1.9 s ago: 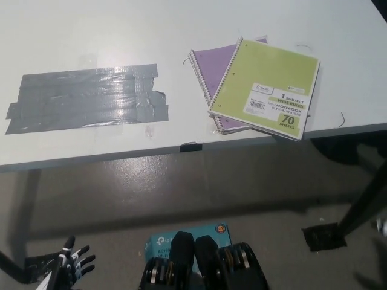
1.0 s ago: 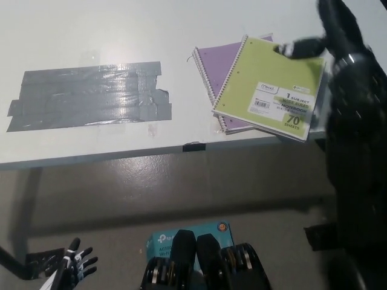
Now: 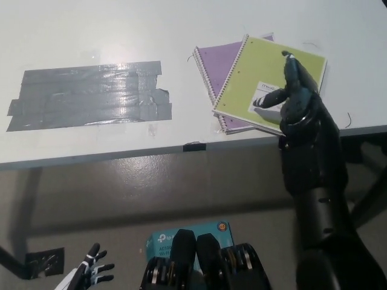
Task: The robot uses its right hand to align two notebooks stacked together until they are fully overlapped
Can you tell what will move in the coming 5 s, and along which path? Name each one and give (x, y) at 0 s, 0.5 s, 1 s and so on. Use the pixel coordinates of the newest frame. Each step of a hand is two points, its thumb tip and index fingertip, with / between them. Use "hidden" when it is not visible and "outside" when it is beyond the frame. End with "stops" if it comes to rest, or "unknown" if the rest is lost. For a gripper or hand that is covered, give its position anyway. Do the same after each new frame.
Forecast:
green spiral notebook: (273, 85) (272, 85) (278, 82) (288, 81) (289, 83) (282, 86) (269, 87) (261, 86) (260, 85) (259, 83) (256, 82)
left robot hand: (98, 244)/(106, 252) (105, 246)/(112, 254) (111, 245)/(118, 252) (115, 244)/(121, 250) (119, 242)/(125, 247) (123, 240)/(129, 246) (127, 240)/(133, 246) (130, 240)/(136, 246) (132, 240)/(139, 245) (134, 238)/(142, 244) (136, 238)/(145, 244)
right robot hand: (254, 103)/(283, 53) (257, 111)/(294, 64) (263, 112)/(288, 76) (286, 118)/(297, 89) (294, 125)/(298, 97) (292, 130)/(293, 100) (284, 131)/(282, 101) (279, 128)/(274, 100) (281, 126)/(275, 98) (281, 124)/(273, 96) (276, 124)/(267, 95)

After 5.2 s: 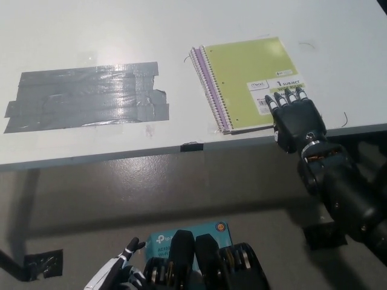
left robot hand: (137, 238)/(145, 243) (140, 238)/(150, 245) (140, 238)/(151, 245) (140, 239)/(150, 246) (139, 245)/(149, 252) (140, 252)/(148, 260) (139, 257)/(146, 266) (136, 263)/(146, 273) (133, 268)/(144, 279) (129, 271)/(138, 281) (119, 274)/(127, 282)
right robot hand: (276, 124)/(267, 95) (276, 124)/(266, 96) (270, 126)/(259, 97) (268, 127)/(256, 97) (268, 127)/(256, 96) (271, 133)/(257, 92) (278, 146)/(263, 89) (321, 130)/(316, 65) (363, 105)/(369, 32) outside outside

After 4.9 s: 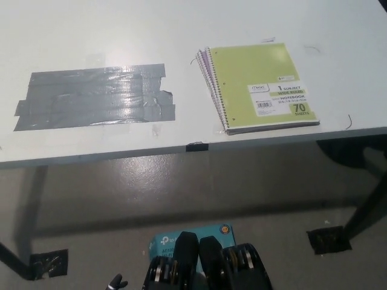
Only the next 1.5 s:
left robot hand: (120, 275)/(127, 283) (118, 269)/(125, 278) (117, 273)/(123, 281) (112, 260)/(117, 266)

